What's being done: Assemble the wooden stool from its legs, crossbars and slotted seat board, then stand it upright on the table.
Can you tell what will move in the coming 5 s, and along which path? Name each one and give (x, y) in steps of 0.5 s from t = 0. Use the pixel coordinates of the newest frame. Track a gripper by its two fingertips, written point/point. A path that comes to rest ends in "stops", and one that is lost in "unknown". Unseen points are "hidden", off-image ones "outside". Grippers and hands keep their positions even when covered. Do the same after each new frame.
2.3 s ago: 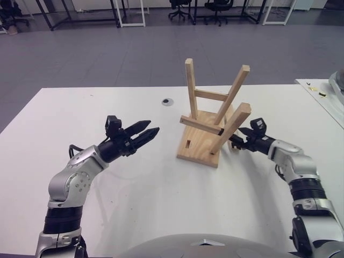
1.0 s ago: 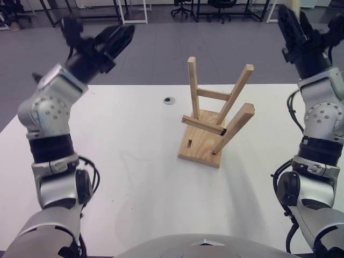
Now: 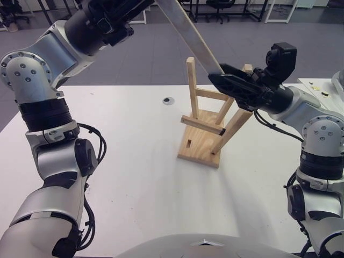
wooden stool: (212, 120) (212, 120) (212, 120) (213, 119) (214, 117) (214, 116) (214, 116) (215, 116) (216, 116) (217, 115) (220, 114)
wooden stool leg: (180, 21) (164, 33) (140, 50) (153, 71) (165, 92) (177, 112) (180, 118) (184, 118) (188, 118) (192, 118) (195, 117)
left gripper: (164, 0)/(152, 0) (154, 10)/(143, 9) (138, 27)/(128, 23) (151, 53)/(145, 47) (165, 79)/(161, 71) (179, 105)/(178, 95) (182, 113)/(181, 102) (187, 113)/(186, 102) (191, 114)/(191, 102) (196, 114)/(196, 103) (198, 115)/(198, 104)
right gripper: (208, 76)/(218, 65) (214, 91)/(222, 74) (223, 112)/(226, 89) (227, 107)/(230, 84) (231, 102)/(234, 78) (235, 97)/(239, 73) (230, 96)/(233, 73) (230, 98)/(234, 76) (231, 100)/(234, 80) (231, 102)/(234, 83) (231, 104)/(234, 84)

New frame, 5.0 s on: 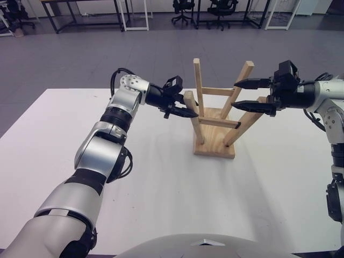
wooden stool leg: (195, 117) (193, 115) (192, 114) (192, 114) (192, 114) (192, 114) (193, 116) (196, 117) (200, 117) stops
left gripper: (198, 115)/(198, 104) (207, 118)/(206, 101) (190, 0)/(169, 0) (181, 8)/(157, 1) (172, 17)/(146, 1) (189, 15)/(163, 7) (204, 36)/(186, 38) (198, 44)/(189, 45) (218, 26)/(201, 28) (235, 72)/(214, 75) (218, 91)/(195, 91)
right gripper: (231, 104)/(234, 84) (231, 98)/(234, 78) (228, 73)/(235, 49) (219, 93)/(226, 72) (209, 113)/(217, 95) (222, 67)/(243, 55) (249, 40)/(274, 41) (243, 56)/(261, 62) (236, 55)/(253, 62) (239, 62)/(257, 67) (248, 81)/(268, 86)

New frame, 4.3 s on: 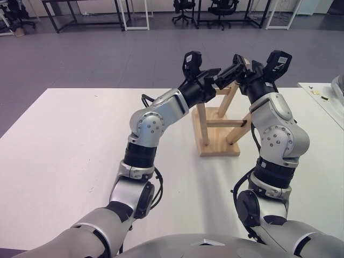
wooden stool: (223, 114) (222, 114) (222, 114) (220, 113) (204, 112) (185, 117) (183, 119) (182, 120) (182, 119) (182, 114) (182, 113)
wooden stool leg: (203, 118) (201, 117) (199, 116) (196, 114) (180, 115) (165, 128) (156, 130) (151, 132) (152, 131) (151, 123) (151, 120)
left gripper: (241, 64)/(221, 69) (224, 83)/(203, 84) (208, 102)/(184, 100) (192, 118)/(168, 113) (171, 130)/(148, 124) (154, 142)/(132, 137) (147, 157)/(132, 146) (149, 164)/(139, 149) (164, 157)/(156, 142) (166, 150)/(158, 136) (166, 144)/(160, 133)
right gripper: (236, 54)/(253, 60) (244, 74)/(264, 78) (253, 93)/(275, 97) (256, 109)/(279, 112) (230, 127)/(246, 118) (219, 142)/(227, 131) (219, 135)/(227, 124) (213, 134)/(221, 123) (198, 143)/(206, 131) (197, 142)/(204, 132) (197, 141)/(203, 133)

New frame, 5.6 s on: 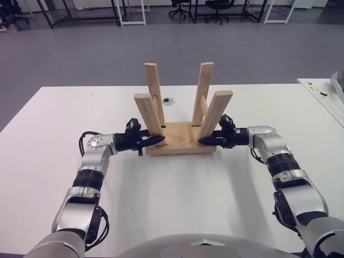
wooden stool: (182, 113) (183, 118) (180, 121) (181, 119) (182, 120) (186, 120) (185, 119) (192, 103) (200, 81) (193, 82) (199, 88)
wooden stool leg: (150, 119) (153, 103) (152, 103) (152, 101) (154, 102) (158, 102) (158, 100) (165, 98) (173, 99) (165, 97) (171, 100)
left gripper: (165, 137)/(162, 131) (168, 125)/(164, 122) (173, 117)/(168, 115) (155, 104)/(150, 102) (130, 148)/(126, 133) (150, 148)/(148, 133) (153, 149)/(152, 139) (155, 120)/(154, 116) (157, 80)/(155, 82) (158, 54)/(156, 59) (142, 50)/(143, 54)
right gripper: (198, 141)/(203, 134) (200, 130)/(204, 127) (195, 116)/(199, 114) (205, 116)/(210, 119) (233, 141)/(234, 130) (209, 141)/(214, 127) (210, 139)/(213, 129) (218, 106)/(220, 102) (228, 54)/(231, 57) (223, 55)/(224, 60) (230, 55)/(231, 64)

